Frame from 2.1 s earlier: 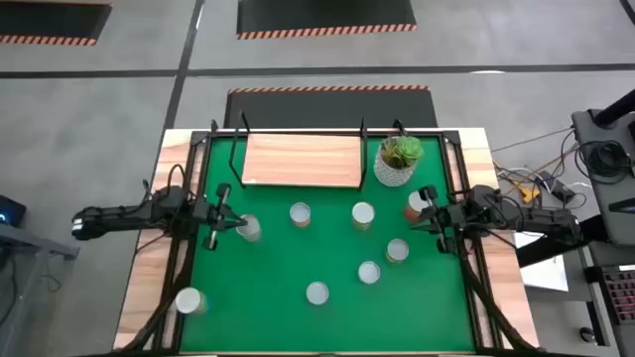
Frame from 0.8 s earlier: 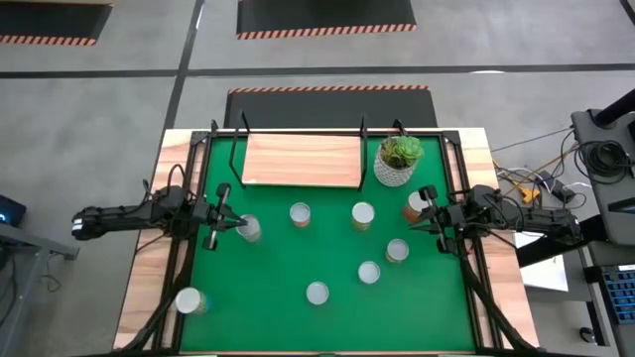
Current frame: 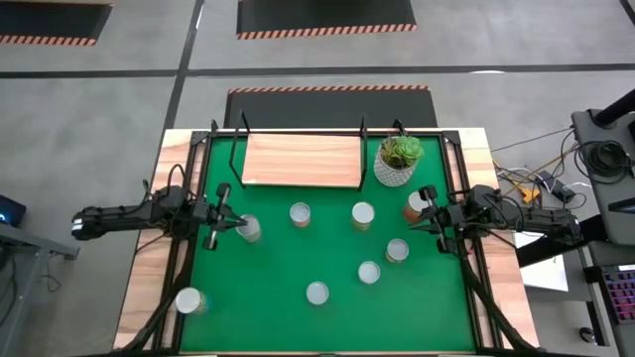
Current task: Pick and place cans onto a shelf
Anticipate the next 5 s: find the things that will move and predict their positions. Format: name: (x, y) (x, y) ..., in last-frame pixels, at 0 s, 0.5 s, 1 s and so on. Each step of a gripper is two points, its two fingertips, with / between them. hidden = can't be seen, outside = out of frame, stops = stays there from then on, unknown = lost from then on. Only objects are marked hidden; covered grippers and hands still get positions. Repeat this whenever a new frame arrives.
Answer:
robot's left gripper: (248, 223)/(248, 223) (248, 223)/(248, 223) (248, 223)/(248, 223) (248, 223)/(248, 223) (248, 223)/(248, 223) (248, 223)/(248, 223) (248, 223)/(248, 223) (248, 223)/(248, 223) (248, 223)/(248, 223) (239, 214)/(239, 214) (237, 201)/(237, 201)

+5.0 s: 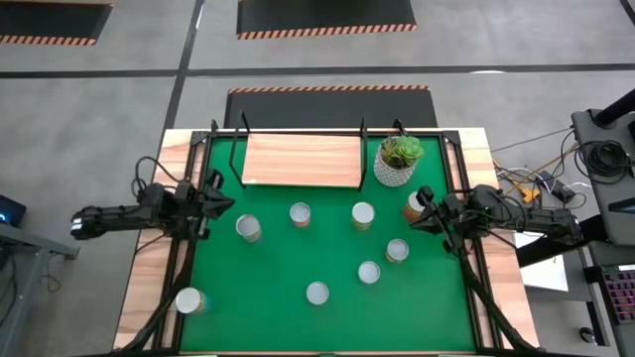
robot's left gripper: (237, 201)/(237, 201) (251, 200)/(251, 200) (253, 192)/(253, 192) (277, 212)/(277, 212) (245, 231)/(245, 231) (245, 228)/(246, 229) (238, 219)/(256, 230) (238, 217)/(257, 231) (241, 221)/(256, 232) (269, 212)/(276, 233) (290, 172)/(290, 194)
robot's right gripper: (405, 228)/(405, 227) (410, 197)/(410, 196) (419, 191)/(419, 191) (420, 185)/(420, 184) (401, 183)/(401, 182) (393, 184)/(393, 183) stops

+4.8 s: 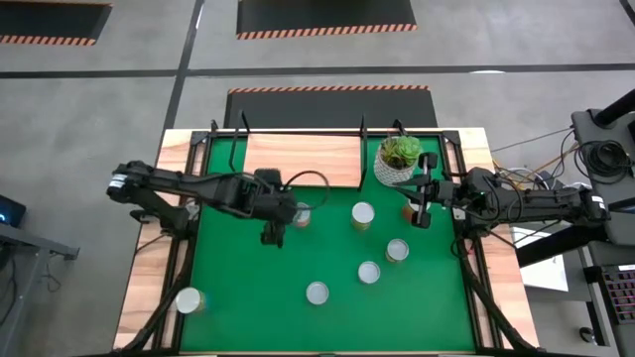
silver can with white lid: hidden hidden hidden (276, 163) (277, 161) (277, 160) (276, 158) (276, 155) (275, 152) (274, 150) (270, 146)
robot's left gripper: (286, 193)/(287, 216) (282, 153)/(283, 174) (273, 144)/(278, 162) (272, 149)/(277, 166) (271, 145)/(277, 166) (273, 144)/(277, 158) (271, 150)/(272, 152) (275, 143)/(275, 143) (275, 139)/(275, 139) (274, 144)/(274, 144) (266, 138)/(266, 138)

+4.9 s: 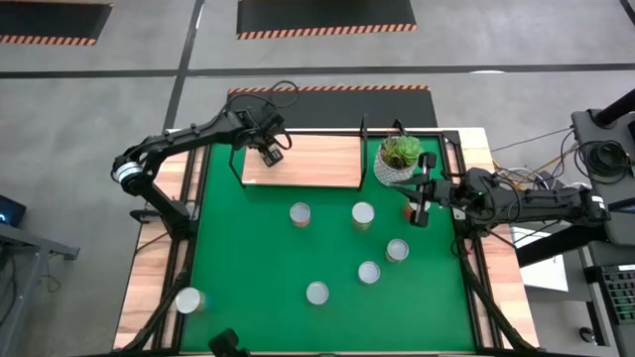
silver can with white lid: (271, 148) (267, 139) stops
robot's left gripper: (267, 139)/(267, 139) (266, 132)/(266, 132) (266, 130)/(266, 130) (266, 128)/(266, 128) (273, 145)/(273, 145) (288, 183)/(288, 183) (291, 191)/(291, 191) (295, 216)/(295, 216) (307, 230)/(307, 230) (300, 223)/(300, 223) (278, 196)/(278, 196)
robot's right gripper: (389, 184)/(389, 183) (389, 184)/(389, 183) (389, 184)/(389, 183) (389, 184)/(389, 183) (389, 184)/(389, 183) (389, 184)/(389, 183) (389, 184)/(389, 183) (389, 184)/(389, 183) (389, 184)/(390, 183) (386, 185)/(386, 184) (368, 225)/(368, 224)

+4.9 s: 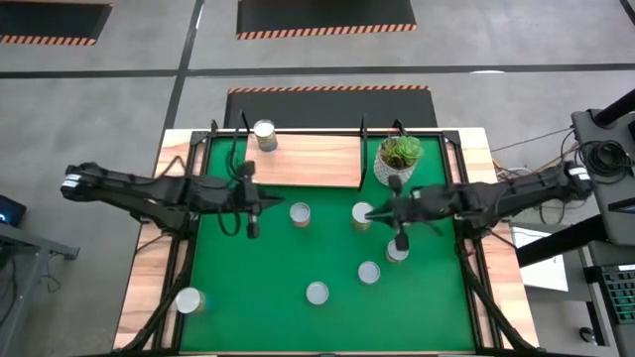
green-labelled can with white lid: (362, 216) (362, 216) (361, 217) (359, 217) (357, 216) (353, 217) (348, 217) (344, 215) (340, 212) (315, 182) (293, 163)
robot's left gripper: (284, 198)/(284, 198) (269, 198)/(269, 198) (268, 198)/(268, 198) (269, 198)/(269, 198) (270, 199)/(270, 199) (272, 200)/(272, 200) (292, 212)/(292, 212) (296, 211)/(296, 211) (275, 178)/(275, 178) (257, 167)/(257, 167) (246, 161)/(246, 161)
robot's right gripper: (364, 219)/(364, 219) (377, 230)/(377, 229) (375, 231)/(379, 216) (364, 229)/(369, 210) (358, 227)/(364, 209) (358, 228)/(360, 218) (351, 233)/(355, 215) (335, 235)/(340, 216) (333, 224)/(338, 208) (308, 191)/(318, 176) (284, 167)/(296, 156)

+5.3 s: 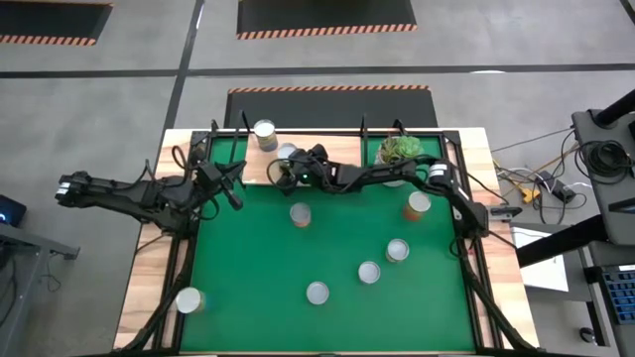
green-labelled can with white lid: (288, 159) (287, 162) (287, 164) (287, 164) (284, 166) (281, 169) (278, 169) (272, 169) stops
robot's left gripper: (246, 162)/(246, 162) (246, 162)/(246, 162) (246, 162)/(246, 162) (246, 162)/(246, 162) (247, 163)/(247, 163) (251, 165)/(251, 165) (251, 165)/(251, 165) (251, 165)/(251, 165) (259, 176)/(259, 176) (261, 184)/(261, 184) (271, 173)/(271, 173)
robot's right gripper: (281, 165)/(293, 155) (279, 169)/(294, 155) (297, 169)/(307, 152) (305, 148)/(306, 147) (294, 166)/(294, 166) (292, 173)/(292, 173) (288, 174)/(288, 173) (277, 170)/(277, 170) (287, 181)/(287, 180) (310, 218)/(310, 218) (326, 217)/(326, 217)

